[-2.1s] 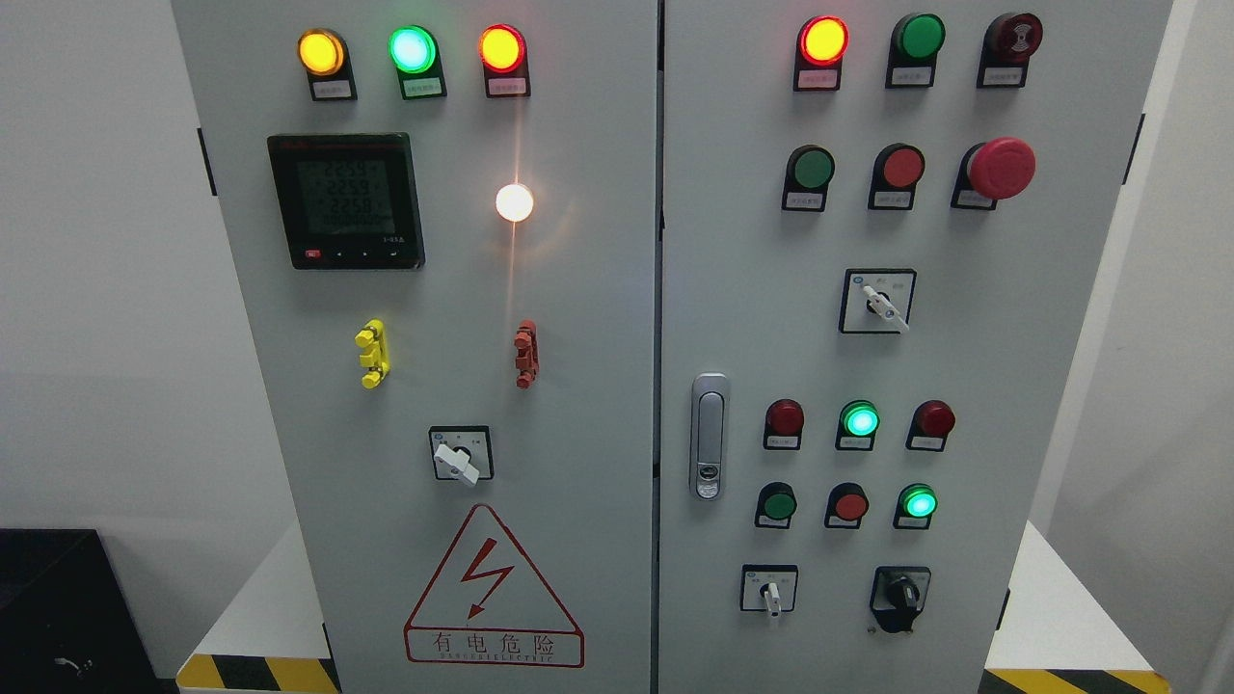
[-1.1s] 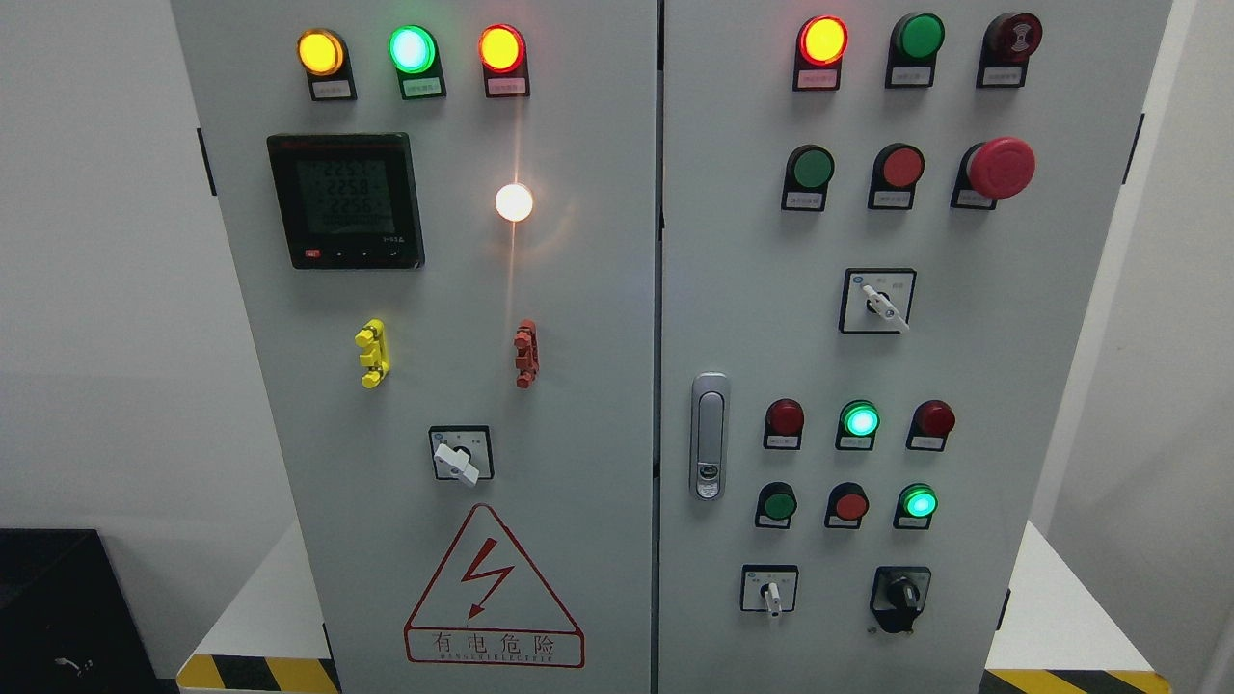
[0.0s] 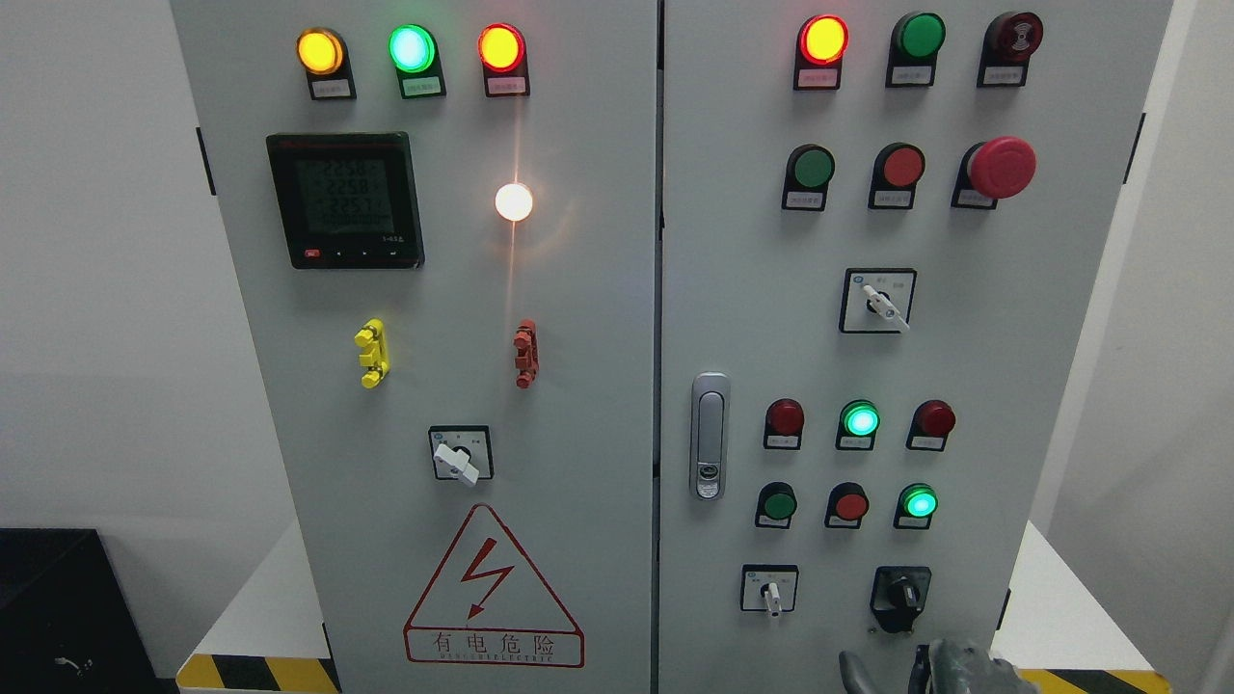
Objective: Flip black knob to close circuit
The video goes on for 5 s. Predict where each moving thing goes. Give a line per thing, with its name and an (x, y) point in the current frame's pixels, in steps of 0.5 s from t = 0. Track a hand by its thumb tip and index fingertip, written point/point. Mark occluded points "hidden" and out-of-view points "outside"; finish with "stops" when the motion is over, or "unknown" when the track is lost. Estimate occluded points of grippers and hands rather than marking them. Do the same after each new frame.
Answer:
right robot hand: (845, 654)/(922, 650) (864, 638)/(940, 637) (877, 627)/(953, 627) (887, 621)/(964, 620) (895, 622)/(974, 618) (904, 623)/(983, 617) (912, 624)/(990, 614) (913, 622)/(990, 611) (909, 620)/(987, 609) (905, 617)/(984, 608) (888, 620)/(966, 611)

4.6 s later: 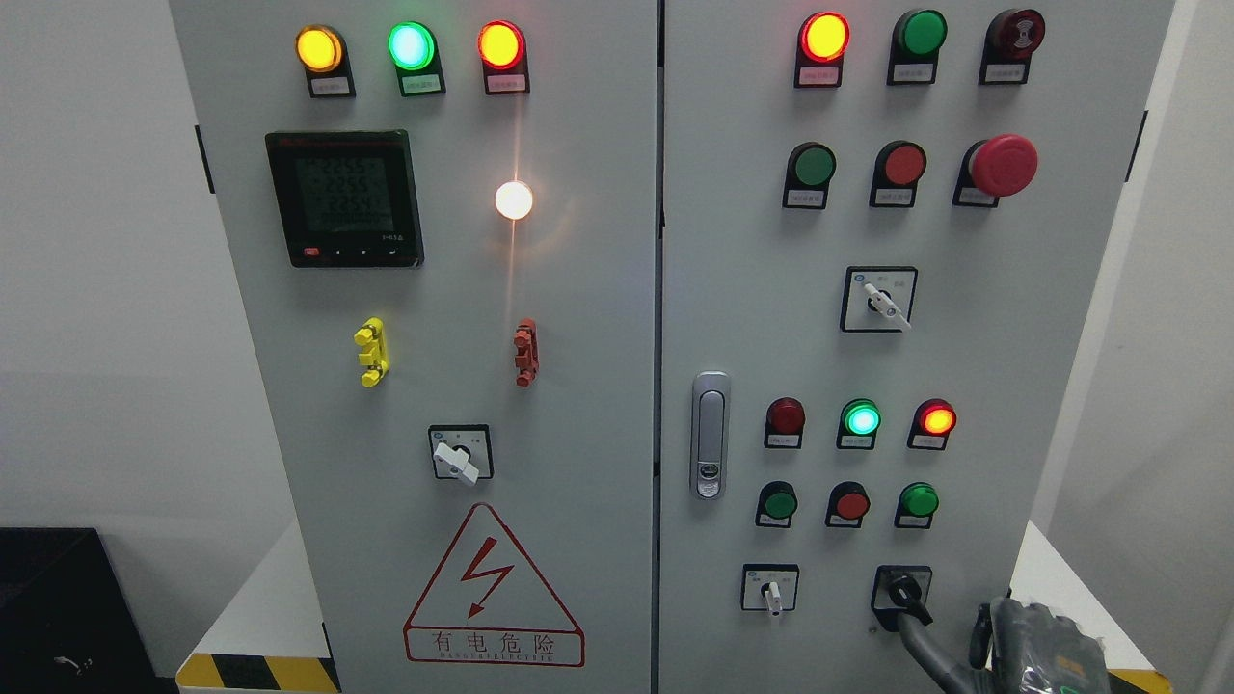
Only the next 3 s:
right robot hand: (904, 617)/(983, 607) (884, 621)/(961, 611) (868, 637)/(947, 625) (864, 668)/(942, 655) (872, 688)/(945, 679) outside outside

